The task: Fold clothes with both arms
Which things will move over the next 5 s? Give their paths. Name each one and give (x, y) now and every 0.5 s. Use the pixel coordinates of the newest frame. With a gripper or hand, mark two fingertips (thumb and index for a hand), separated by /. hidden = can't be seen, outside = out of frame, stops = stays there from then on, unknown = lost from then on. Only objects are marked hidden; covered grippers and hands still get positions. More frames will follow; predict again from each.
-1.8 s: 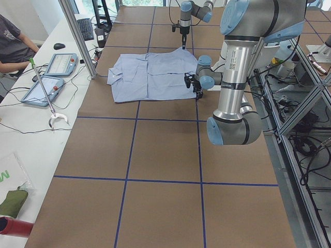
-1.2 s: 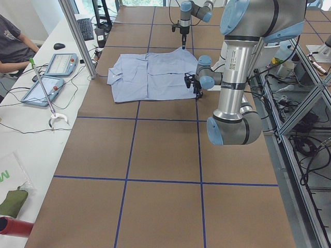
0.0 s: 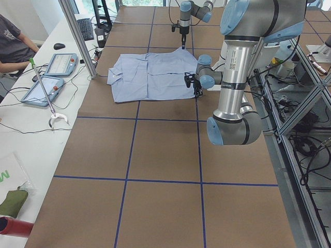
hand on the left: outside outside outside outside (25, 41)/(30, 44) (23, 39)/(27, 41) (20, 37)/(24, 38) stops
hand on the right: outside outside outside outside outside outside (8, 53)/(10, 56) (7, 51)/(8, 54) (6, 48)/(5, 51) (5, 45)/(3, 49) (5, 45)/(1, 48)
robot's left gripper: (196, 98)/(195, 95) (196, 97)/(195, 96) (195, 92)/(195, 92) (197, 85)/(197, 85) (198, 85)/(198, 85) (198, 87)/(198, 87) (199, 89)/(199, 88) (199, 89)/(199, 89) (198, 89)/(198, 89) stops
robot's right gripper: (183, 50)/(183, 49) (183, 49)/(183, 49) (182, 49)/(182, 49) (184, 47)/(184, 47) (189, 42)/(189, 42) (190, 41)/(190, 41) (189, 41)/(189, 41) (188, 42)/(188, 42) stops

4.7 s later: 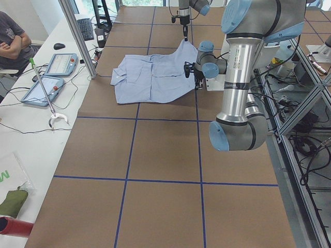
light blue shirt: (156, 75) (155, 75) (155, 75) (155, 74) (155, 73) (156, 72) (159, 71) (162, 71) (164, 71) (162, 73) (159, 74)
hand on the left: (19, 36)/(22, 37) (18, 35)/(22, 36) (18, 35)/(22, 36) (18, 41)/(21, 43) (18, 47)/(21, 51) (18, 54)/(20, 58) (16, 53)/(19, 57) (15, 52)/(17, 56) (15, 51)/(17, 56) (18, 52)/(20, 57) (18, 52)/(21, 57)
hand on the right: (5, 44)/(2, 48) (5, 45)/(1, 48) (4, 45)/(1, 48) (7, 47)/(4, 52) (10, 50)/(8, 55) (12, 52)/(12, 59) (11, 53)/(11, 59) (9, 53)/(10, 60) (9, 53)/(10, 59) (14, 51)/(14, 58) (14, 51)/(14, 58)
robot's left gripper: (196, 90)/(196, 90) (195, 89)/(195, 89) (195, 89)/(195, 89) (195, 89)/(195, 89) (196, 84)/(196, 84) (198, 80)/(198, 80) (200, 75)/(200, 75) (203, 73)/(203, 73) (203, 74)/(203, 74) (198, 75)/(198, 74) (190, 76)/(190, 75)
robot's right gripper: (186, 42)/(186, 42) (186, 41)/(186, 41) (185, 41)/(185, 41) (185, 41)/(185, 41) (184, 41)/(184, 41) (187, 36)/(187, 36) (192, 34)/(192, 34) (198, 30)/(198, 30) (195, 31)/(195, 31) (185, 33)/(185, 33) (179, 34)/(179, 34)

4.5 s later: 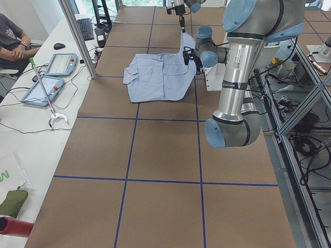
light blue shirt: (161, 73) (159, 74) (156, 74) (154, 75) (153, 76) (151, 76) stops
robot's left gripper: (198, 75)/(198, 74) (189, 76)/(189, 76) (178, 78)/(178, 78) (166, 79)/(166, 79) (157, 79)/(157, 79) (149, 83)/(149, 83) (144, 87)/(144, 87) stops
robot's right gripper: (184, 33)/(184, 33) (179, 34)/(179, 34) (169, 35)/(169, 35) (156, 35)/(156, 35) (148, 37)/(148, 37) (144, 38)/(145, 38) (143, 39)/(143, 39) (143, 39)/(143, 39) (143, 41)/(143, 41) stops

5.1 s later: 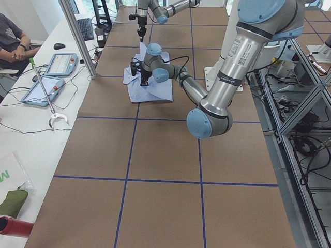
light blue shirt: (150, 78) (150, 78) (150, 78) (150, 78) (150, 78) (150, 78) (150, 78) (150, 78) (150, 77) (162, 71) (173, 66)
robot's left gripper: (142, 86)/(142, 85) (142, 86)/(142, 85) (142, 89)/(141, 84) (143, 90)/(141, 79) (143, 88)/(141, 77) stops
robot's right gripper: (142, 42)/(142, 42) (143, 43)/(143, 43) (142, 44)/(144, 43) (146, 45)/(150, 42) (160, 50)/(163, 47) (165, 56)/(167, 52) (164, 55)/(166, 52) (165, 55)/(166, 53) (167, 53)/(167, 53) (180, 49)/(180, 49) (199, 43)/(199, 43)

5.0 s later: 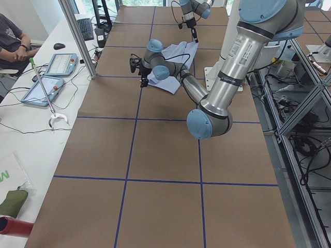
light blue shirt: (172, 66) (176, 66) (180, 65) (180, 65) (180, 65) (180, 65) (180, 65) (180, 65) (180, 65) (180, 65) (177, 66)
robot's left gripper: (142, 87)/(140, 76) (142, 87)/(140, 75) (149, 84)/(148, 72) (168, 84)/(166, 73) (177, 86)/(175, 77) (176, 91)/(174, 82) (176, 92)/(174, 84) (178, 92)/(177, 84) (179, 90)/(178, 85) (178, 86)/(178, 86) (166, 85)/(166, 85)
robot's right gripper: (197, 43)/(197, 43) (208, 41)/(208, 41) (201, 39)/(200, 38) (184, 31)/(185, 31) (180, 28)/(181, 28) (179, 28)/(180, 29) (179, 28)/(180, 29) (179, 28)/(180, 29) (179, 28)/(180, 29) (178, 28)/(179, 28) (175, 26)/(176, 27)

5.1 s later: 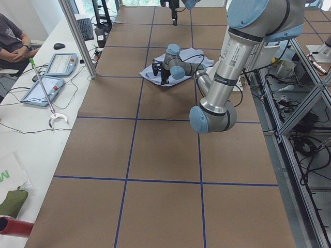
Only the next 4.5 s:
light blue shirt: (176, 67) (169, 69) (161, 72) (157, 73) (155, 75) stops
robot's left gripper: (162, 85)/(162, 85) (143, 85)/(143, 85) (131, 83)/(131, 83) (123, 82)/(123, 82) (121, 83)/(121, 83) (121, 82)/(121, 78) (127, 87)/(127, 76) (136, 89)/(138, 79) (145, 96)/(148, 85) (148, 95)/(151, 84)
robot's right gripper: (175, 26)/(176, 27) (173, 25)/(175, 26) (173, 25)/(174, 26) (172, 25)/(174, 26) (171, 25)/(173, 26) (170, 26)/(171, 26) (169, 35)/(170, 34) (166, 51)/(166, 46) (157, 65)/(157, 58) (151, 75)/(151, 66)

